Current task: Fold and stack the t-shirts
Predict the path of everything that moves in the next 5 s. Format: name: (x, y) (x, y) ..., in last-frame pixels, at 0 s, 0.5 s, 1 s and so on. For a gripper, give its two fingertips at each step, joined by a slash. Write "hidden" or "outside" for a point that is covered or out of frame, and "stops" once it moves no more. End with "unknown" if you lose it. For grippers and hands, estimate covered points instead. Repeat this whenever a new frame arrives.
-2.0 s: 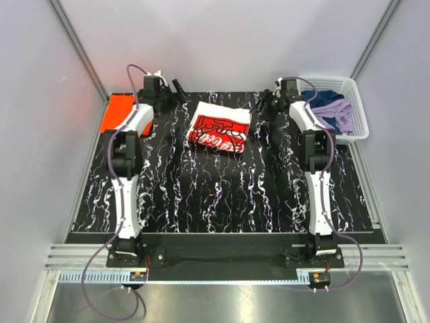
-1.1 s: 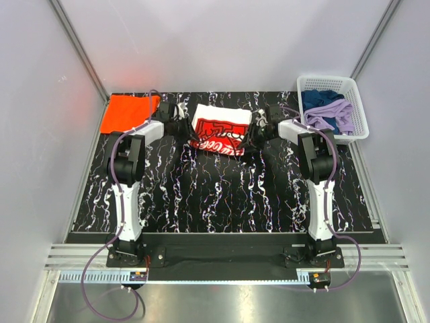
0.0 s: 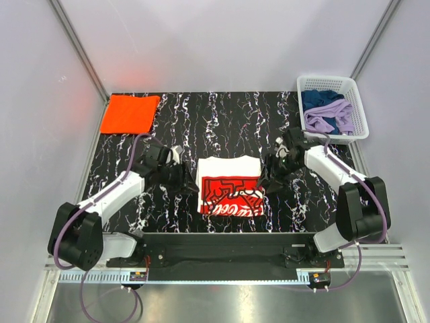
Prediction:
robot's left gripper: (191, 192)/(199, 190) (203, 208)/(208, 205) (198, 193)/(208, 190) (204, 200)/(210, 197) (176, 169)/(193, 165) (177, 189)/(192, 183) (175, 173)/(189, 166) (146, 175)/(160, 159) (149, 181)/(161, 164) (150, 184)/(161, 168) (168, 188)/(178, 172)
robot's right gripper: (256, 187)/(267, 192) (258, 211)/(259, 211) (255, 187)/(259, 188) (253, 188)/(256, 189) (239, 169)/(251, 171) (228, 185)/(243, 186) (224, 197)/(245, 195) (205, 223)/(216, 204) (204, 226)/(211, 209) (204, 214)/(206, 210) (209, 196)/(209, 196)

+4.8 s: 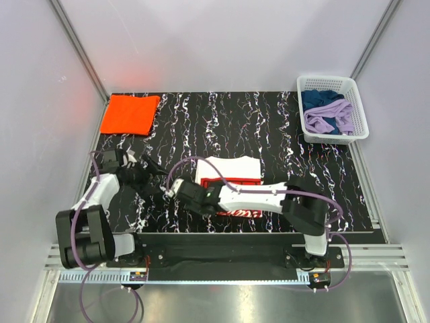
white and red Coca-Cola t-shirt: (228, 187) (231, 182) (232, 181) (233, 180) (230, 183) (217, 179) (194, 153) (167, 126) (152, 112) (147, 108) (142, 106)
robot's left gripper: (160, 190)/(170, 173) (182, 190)/(192, 173) (198, 184)/(206, 166) (206, 181)/(215, 164) (212, 172)/(213, 172) (211, 162)/(211, 162) (182, 128)/(182, 128) (163, 110)/(164, 110) (143, 91)/(144, 91) (140, 83)/(141, 83) (138, 85)/(138, 85)
robot's right gripper: (207, 206)/(207, 206) (212, 194)/(212, 194) (214, 191)/(214, 191) (216, 185)/(216, 185) (213, 190)/(216, 186) (230, 191)/(250, 179) (246, 198)/(268, 190) (252, 187)/(274, 183) (247, 180)/(269, 178) stops

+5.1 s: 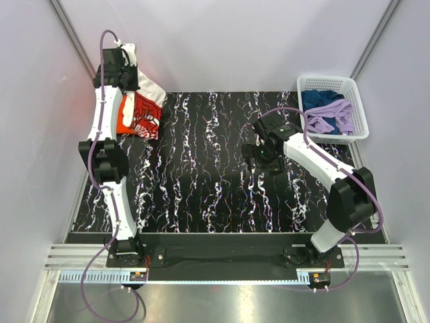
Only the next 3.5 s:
white and red Coca-Cola t-shirt: (141, 106) (138, 105) (135, 104) (131, 109) (128, 110) stops
robot's left gripper: (135, 85)/(135, 85) (125, 84)/(126, 84) (128, 88)/(129, 88) (117, 89)/(123, 89) (105, 78)/(118, 77) (136, 101)/(145, 97) (167, 174)/(180, 170) (178, 192)/(182, 187)
robot's right gripper: (247, 177)/(268, 176) (244, 175)/(266, 174) (242, 175)/(263, 175) (240, 173)/(261, 173) (240, 176)/(261, 177) (239, 179)/(260, 182) (256, 194)/(266, 200) (257, 196)/(262, 204)

